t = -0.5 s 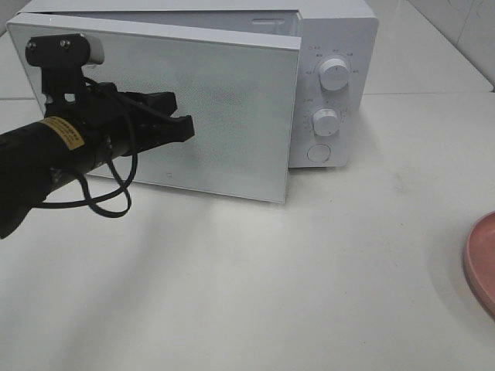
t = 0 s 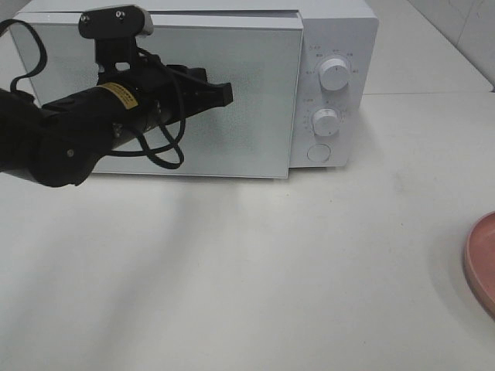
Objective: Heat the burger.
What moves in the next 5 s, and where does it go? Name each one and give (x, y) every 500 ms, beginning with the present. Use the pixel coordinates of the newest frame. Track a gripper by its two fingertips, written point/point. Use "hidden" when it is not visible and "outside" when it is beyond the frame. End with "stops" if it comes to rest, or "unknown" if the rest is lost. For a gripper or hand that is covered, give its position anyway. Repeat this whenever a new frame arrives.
black robot gripper: (206, 77)/(231, 94) (224, 78)/(254, 93) (242, 79)/(276, 93) (211, 131)/(268, 149) (132, 177)/(211, 200) (70, 168)/(152, 192) outside outside outside outside outside

